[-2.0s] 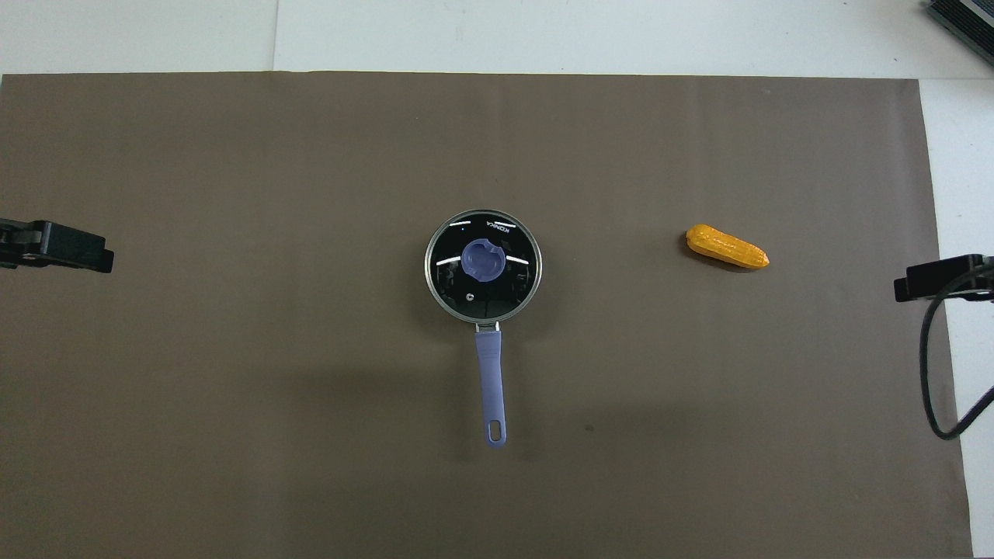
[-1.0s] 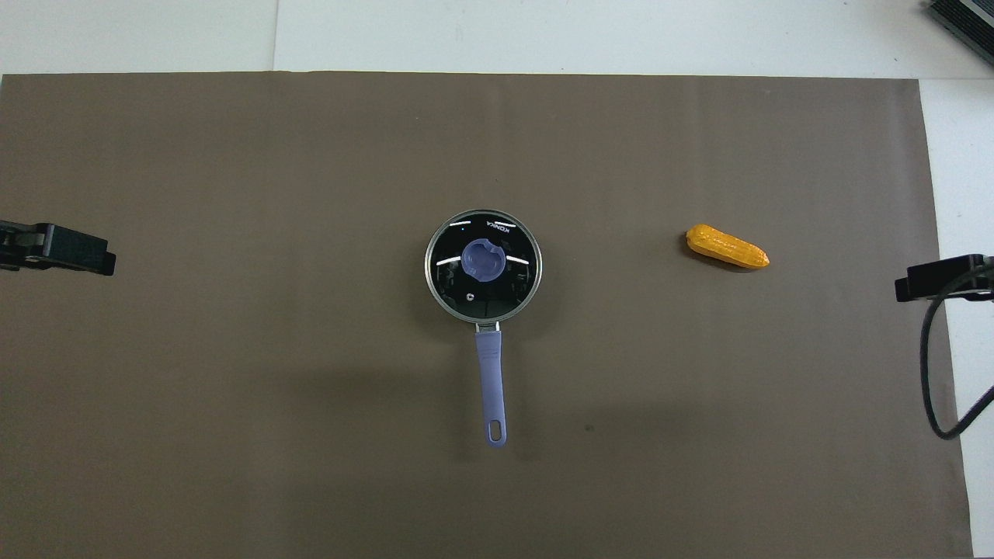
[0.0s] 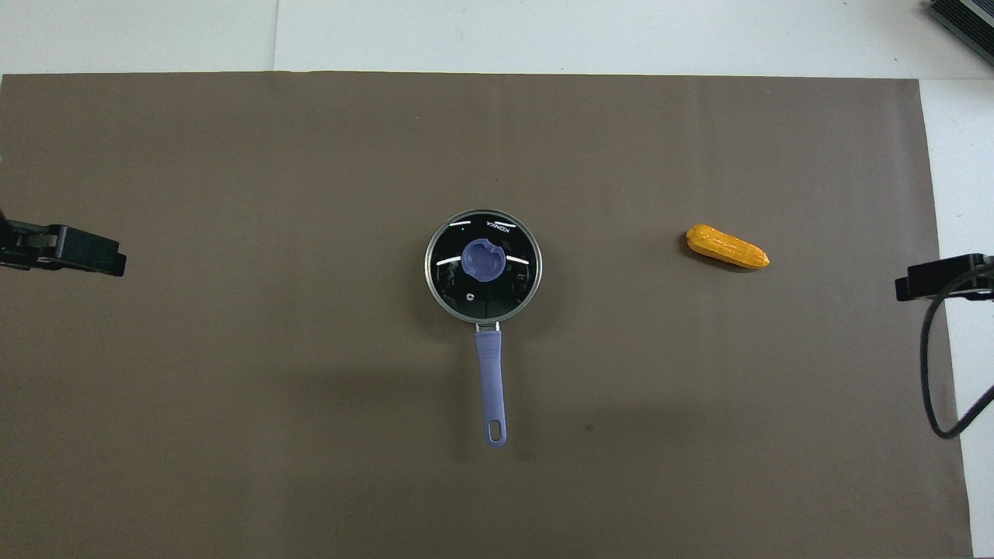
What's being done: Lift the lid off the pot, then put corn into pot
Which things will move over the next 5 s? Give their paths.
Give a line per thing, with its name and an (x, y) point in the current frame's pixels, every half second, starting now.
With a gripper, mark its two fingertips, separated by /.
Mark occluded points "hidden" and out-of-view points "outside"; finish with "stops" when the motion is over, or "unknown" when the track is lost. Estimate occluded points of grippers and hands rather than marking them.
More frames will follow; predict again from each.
robot's left gripper: (131, 263)/(41, 254) (233, 261)/(146, 250) (313, 250)/(231, 243) (396, 252)/(321, 245) (464, 257)/(398, 255) (493, 242)/(429, 243) (518, 261)/(457, 261) (509, 253)/(448, 255) stops

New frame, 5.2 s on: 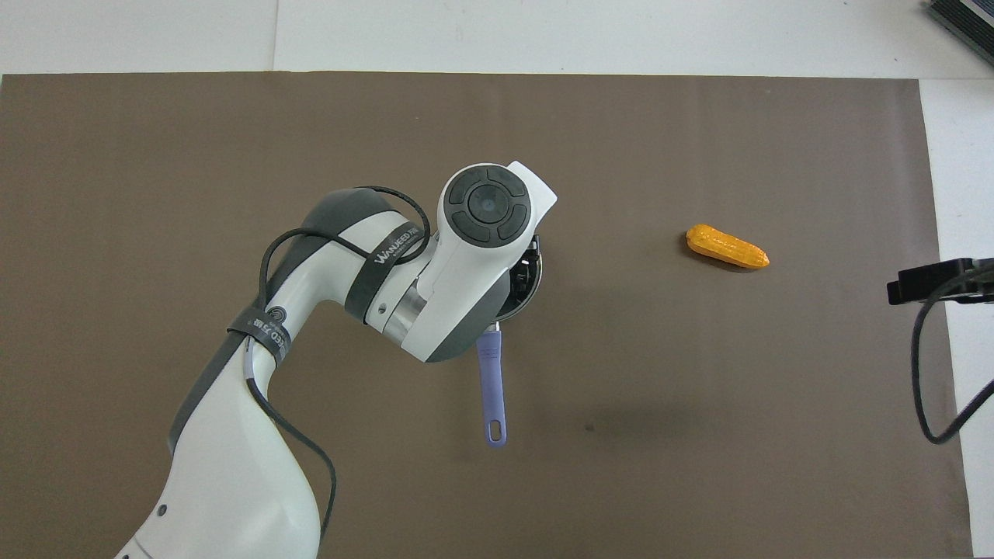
glass lid with blue knob: (483, 266) (483, 266) (483, 266) (483, 265) (486, 264) (479, 259) (434, 248) (352, 242) (272, 251) (223, 276) (208, 291)
yellow corn cob: (727, 247) (727, 247) (727, 247) (727, 247) (727, 247) (727, 247) (727, 247) (727, 247) (727, 247) (731, 241) (744, 225)
robot's left gripper: (507, 253)/(455, 255) (502, 254)/(460, 256) (502, 254)/(460, 256) (500, 255)/(458, 257) (494, 257)/(456, 259) (489, 257)/(449, 259) (441, 227)/(399, 233) (357, 218)/(316, 223) (278, 235)/(238, 237) (221, 267)/(182, 264) (212, 286)/(167, 281)
robot's right gripper: (979, 292)/(894, 296) (974, 294)/(890, 299) (975, 290)/(891, 294) (954, 274)/(871, 281) (911, 248)/(838, 262) (843, 198)/(783, 223) (757, 197)/(727, 242) (732, 211)/(718, 260) (720, 221)/(710, 263) (723, 226)/(716, 246) (753, 204)/(735, 220)

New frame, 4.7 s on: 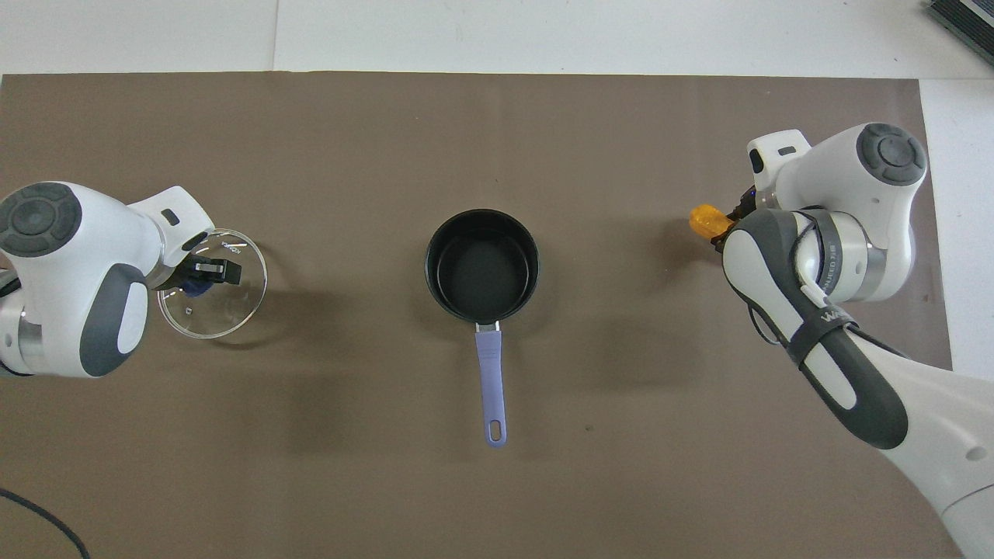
yellow corn cob: (728, 236) (753, 219) (723, 232) (614, 264) hidden hidden hidden hidden hidden hidden (464, 270)
robot's left gripper: (215, 274)/(176, 271) (214, 284)/(154, 277) (202, 253)/(137, 250) (173, 229)/(101, 229) (127, 255)/(45, 250) (88, 271)/outside stops
robot's right gripper: (728, 217)/(716, 236) (757, 210)/(735, 222) (706, 235)/(679, 241) (615, 262)/(588, 264) (499, 272)/(472, 271) (491, 251)/(466, 250) (491, 249)/(467, 248) (493, 253)/(469, 253) (489, 261)/(465, 261) (492, 263)/(464, 263) (502, 261)/(456, 261)

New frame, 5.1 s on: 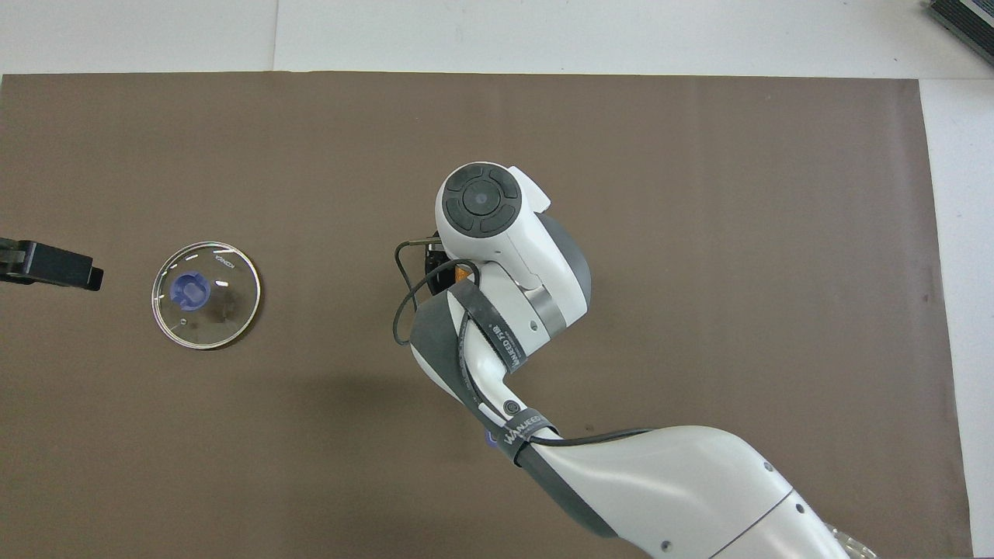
robot's right gripper: (507, 258)/(453, 258) (567, 220)/(502, 219) (718, 210)/(640, 214) (874, 224)/(787, 227) (909, 260)/(825, 257) (911, 266)/(826, 263) (955, 270)/(865, 269) (952, 280)/(861, 280) (952, 280)/(862, 280) outside/(903, 274) outside/(905, 274)

